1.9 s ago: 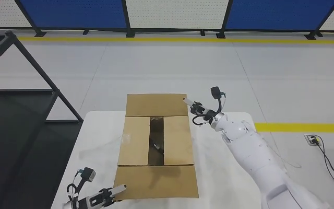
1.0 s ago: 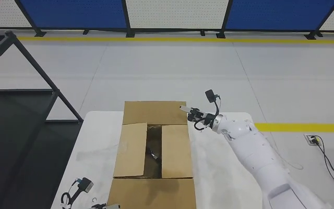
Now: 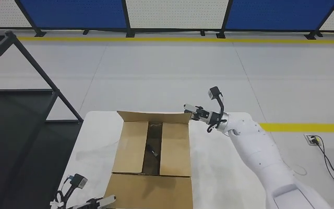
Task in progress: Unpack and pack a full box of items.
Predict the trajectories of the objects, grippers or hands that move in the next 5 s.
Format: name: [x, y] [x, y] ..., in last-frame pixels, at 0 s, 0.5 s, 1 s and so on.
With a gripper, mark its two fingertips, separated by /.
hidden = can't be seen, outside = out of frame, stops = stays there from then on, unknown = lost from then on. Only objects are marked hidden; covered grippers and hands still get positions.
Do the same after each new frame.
robot's left gripper: [116, 199]/[115, 197] [114, 189]/[102, 194] [116, 174]/[102, 176] [117, 173]/[103, 174] [120, 155]/[108, 146] [123, 149]/[113, 136] [122, 146]/[112, 133] [121, 145]/[108, 130] [88, 146]/[63, 136] [92, 165]/[77, 151] [105, 155]/[93, 139]
robot's right gripper: [185, 106]/[185, 112] [180, 112]/[180, 115] [177, 123]/[179, 123] [183, 121]/[183, 123] [182, 130]/[182, 129] [192, 128]/[184, 135] [183, 124]/[181, 139] [182, 130]/[181, 145] [179, 130]/[181, 144] [177, 130]/[179, 144] [178, 133]/[179, 146]

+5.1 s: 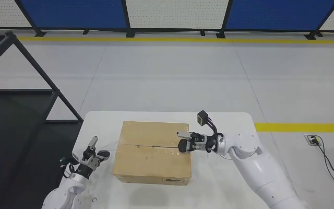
clear tape strip: [100, 152] [100, 151] [95, 147] [84, 141] [77, 137] [79, 140] [88, 148] [98, 153] [99, 153] [95, 148] [99, 152]
robot's left gripper: [106, 152]/[95, 136] [110, 151]/[97, 134] [106, 145]/[92, 129] [89, 133]/[66, 122] [92, 126]/[67, 116] [86, 137]/[61, 127] [92, 149]/[69, 135] [107, 171]/[88, 151] [105, 158]/[84, 139] [96, 146]/[71, 130] [106, 155]/[86, 136]

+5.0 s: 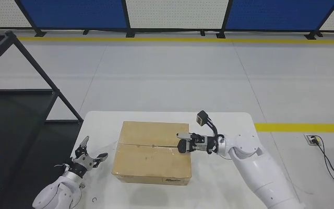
clear tape strip: [99, 152] [98, 149] [95, 146] [94, 146] [93, 146] [92, 147] [92, 148] [93, 150] [94, 153] [92, 147] [89, 138]
robot's left gripper: [106, 155]/[86, 136] [97, 149]/[82, 137] [85, 144]/[84, 144] [81, 145]/[81, 145] [77, 145]/[77, 145] [75, 146]/[75, 146] [85, 153]/[64, 142] [79, 157]/[54, 145] [90, 162]/[66, 147] [80, 149]/[52, 136] [68, 131]/[31, 119]

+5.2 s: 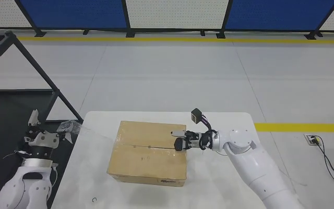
clear tape strip: [88, 134] [97, 127] [107, 122] [119, 126] [128, 129] [138, 131] [147, 135] [153, 147] [154, 156] stops
robot's left gripper: [70, 123]/[32, 110] [89, 115]/[57, 100] [104, 110]/[80, 94] [125, 114]/[112, 101] [145, 120]/[139, 109] [154, 126]/[152, 118] [167, 127]/[170, 119] [179, 129]/[184, 121] [179, 124]/[182, 117] [115, 124]/[87, 111] [89, 137]/[59, 125]
robot's right gripper: [172, 132]/[176, 145] [173, 131]/[176, 144] [175, 132]/[178, 145] [178, 132]/[179, 145] [179, 132]/[181, 145] [181, 132]/[181, 145] [181, 133]/[182, 146] [183, 133]/[183, 146] [182, 132]/[183, 146] [183, 133]/[183, 145] [181, 134]/[181, 140]

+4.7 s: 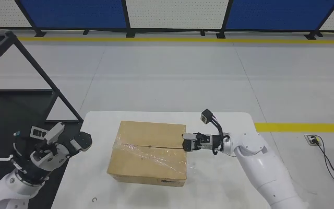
clear tape strip: [154, 158] [154, 158] [154, 158] [154, 158] [154, 158] [154, 158] [154, 157] [154, 154] [155, 149] [157, 143] [157, 145]
robot's right gripper: [183, 135]/[184, 145] [181, 133]/[180, 138] [181, 129]/[179, 133] [192, 146]/[190, 143] [208, 174]/[210, 174] [195, 169]/[196, 172] [190, 168]/[190, 168] [188, 158]/[188, 158] [196, 141]/[196, 141] [194, 141]/[194, 141] [196, 144]/[196, 144]

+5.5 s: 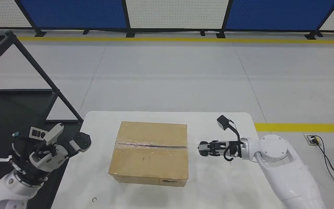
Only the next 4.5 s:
robot's left gripper: [89, 137]/[58, 125] [89, 137]/[59, 125] [89, 137]/[59, 125] [89, 137]/[58, 125] [89, 137]/[58, 125] [89, 137]/[59, 125] [89, 137]/[59, 125] [82, 138]/[55, 130] [79, 131]/[79, 131] [99, 133]/[99, 133]
robot's right gripper: [197, 148]/[198, 148] [198, 150]/[198, 151] [198, 148]/[198, 148] [198, 146]/[198, 146] [199, 149]/[199, 149] [198, 149]/[199, 150] [205, 134]/[210, 145] [203, 127]/[205, 129] [180, 138]/[180, 138] [160, 136]/[161, 136]

